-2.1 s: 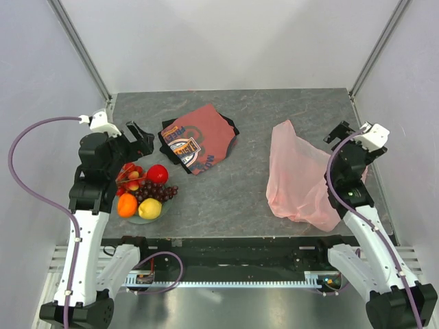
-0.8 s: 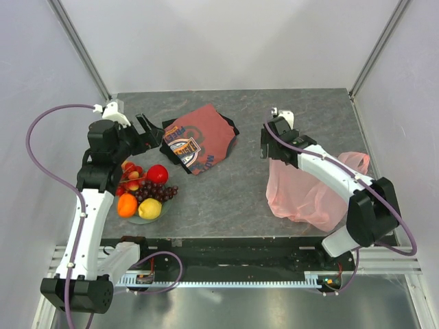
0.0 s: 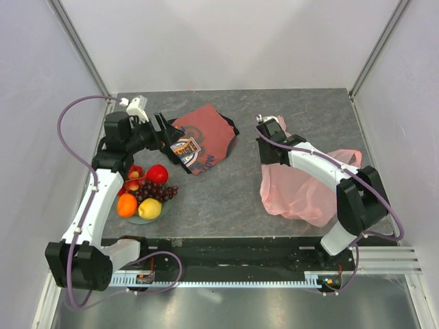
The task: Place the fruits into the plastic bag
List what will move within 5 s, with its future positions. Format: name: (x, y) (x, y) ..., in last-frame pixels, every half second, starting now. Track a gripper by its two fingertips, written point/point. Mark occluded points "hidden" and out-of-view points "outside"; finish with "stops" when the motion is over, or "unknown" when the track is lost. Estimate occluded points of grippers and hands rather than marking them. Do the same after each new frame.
pink plastic bag: (304, 178) (263, 177) (246, 182) (246, 187) (240, 174) (239, 167) (244, 178) (241, 163) (225, 117) (234, 142) (224, 138)
robot's left gripper: (168, 136)/(184, 133) (185, 148)/(196, 143) (190, 163)/(199, 154) (204, 162)/(204, 162) (212, 151)/(212, 151) (209, 158)/(209, 158) (217, 171)/(217, 171) (212, 158)/(221, 173) (168, 128)/(190, 143) (186, 149)/(201, 144) (192, 156)/(205, 151)
robot's right gripper: (265, 160)/(265, 160) (227, 166)/(227, 166) (214, 180)/(214, 180) (212, 189)/(216, 186) (224, 135)/(242, 139) (215, 136)/(231, 147) (215, 143)/(226, 152) (220, 127)/(220, 127) (233, 101)/(233, 101) (238, 121)/(238, 121) (238, 112)/(238, 112)

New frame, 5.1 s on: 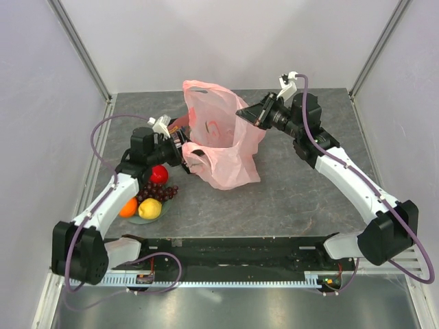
pink plastic bag: (223, 137) (224, 137) (228, 144) (230, 155) (232, 159) (237, 162) (239, 162) stops
robot's left gripper: (192, 156)/(205, 151) (191, 155)/(191, 155) (192, 159)/(195, 158) (196, 159)/(206, 159) (161, 151)/(180, 148) (125, 171)/(146, 158) (149, 168)/(167, 161) (148, 166)/(168, 162) (148, 171)/(169, 167) (149, 176)/(169, 173) (153, 176)/(169, 173)
robot's right gripper: (238, 112)/(238, 112) (258, 104)/(258, 104) (271, 106)/(271, 106) (253, 129)/(253, 129) (245, 130)/(245, 130) (238, 129)/(238, 129) (237, 130)/(237, 130) (238, 129)/(238, 129) stops

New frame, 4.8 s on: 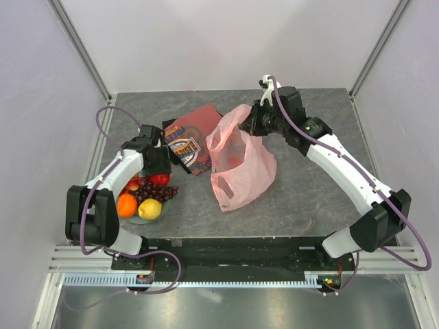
pink plastic bag: (241, 161) (241, 161) (241, 161) (241, 161) (232, 156) (231, 155) (246, 153) (250, 152) (253, 151) stops
red apple: (159, 175) (160, 159) (195, 128) (224, 141) (227, 142) (229, 148) (233, 159) (234, 161) (235, 163) (237, 166) (239, 162)
robot's left gripper: (152, 176)/(168, 173) (152, 160)/(169, 157) (188, 124)/(199, 128) (242, 140)/(248, 148) (218, 137)/(233, 142) (223, 144)/(238, 148) (233, 158)/(247, 162) (234, 161)/(249, 165) (234, 160)/(251, 165) (217, 160)/(234, 169) (167, 177)/(189, 174)
robot's right gripper: (241, 127)/(241, 127) (241, 127)/(241, 127) (240, 127)/(240, 127) (240, 127)/(240, 127) (244, 125)/(244, 125) (241, 127)/(241, 127) (242, 136)/(242, 136) stops

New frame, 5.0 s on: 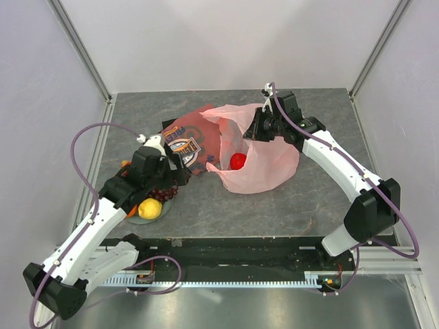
red apple: (239, 162) (242, 161) (243, 161) (245, 160) (246, 158) (247, 158) (247, 158) (247, 158) hidden hidden hidden
yellow pear: (150, 209) (150, 209) (150, 209) (151, 209) (154, 207) (156, 206) (157, 203) (161, 188) (184, 174) (214, 162) (239, 154)
robot's left gripper: (167, 177)/(189, 174) (140, 205)/(163, 193) (136, 212)/(157, 198) (141, 210)/(160, 195) (144, 209)/(159, 197) (146, 207)/(159, 197) (148, 206)/(160, 195) (148, 191)/(160, 182) (175, 156)/(186, 149) (214, 140)/(226, 137) (241, 159)/(252, 157)

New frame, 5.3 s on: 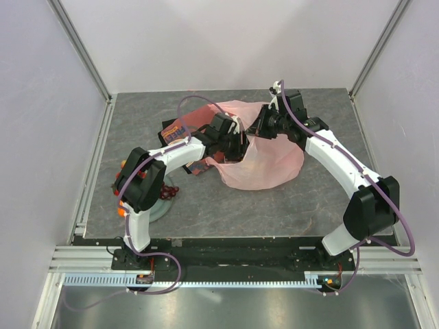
pink plastic bag: (259, 145) (258, 146) (259, 151) (263, 157) (265, 159) (266, 158) (267, 158) (264, 155) (261, 149) (264, 145) (267, 145)
robot's left gripper: (245, 160)/(256, 159) (242, 159)/(257, 159) (231, 161)/(248, 162) (223, 146)/(240, 148) (203, 132)/(223, 139) (215, 138)/(231, 151) (224, 135)/(233, 143) (232, 138)/(232, 138) (237, 137)/(237, 137) stops
robot's right gripper: (247, 132)/(247, 132) (246, 132)/(246, 132) (251, 131)/(251, 131) (264, 146)/(264, 146) (267, 149)/(267, 149) (265, 143)/(265, 143) (261, 140)/(261, 140) (259, 137)/(259, 137) (253, 116)/(266, 115) (253, 145)/(272, 142) (242, 175)/(264, 168)

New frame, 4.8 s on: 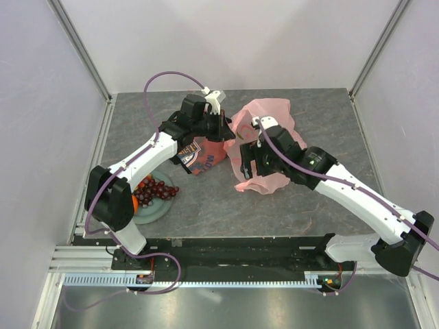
pink plastic bag: (265, 144) (268, 145) (266, 140) (256, 140) (243, 148) (240, 156) stops
red apple: hidden hidden hidden hidden (234, 169) (233, 167) hidden (227, 168) stops
robot's left gripper: (235, 136)/(235, 136) (236, 138)/(236, 138) (235, 136)/(235, 136) (244, 85)/(244, 85) (238, 102)/(238, 102) (237, 114)/(237, 114) (235, 113)/(235, 113) (229, 108)/(240, 105) (165, 93)/(188, 89) (115, 184)/(134, 166) (106, 198)/(120, 176)
robot's right gripper: (242, 168)/(263, 162) (247, 177)/(270, 173) (271, 178)/(272, 178) (282, 121)/(282, 121) (271, 143)/(271, 143) (257, 118)/(280, 116) (239, 122)/(260, 121) (264, 130)/(264, 130) (269, 130)/(269, 130) (266, 133)/(266, 133) (264, 132)/(264, 132)

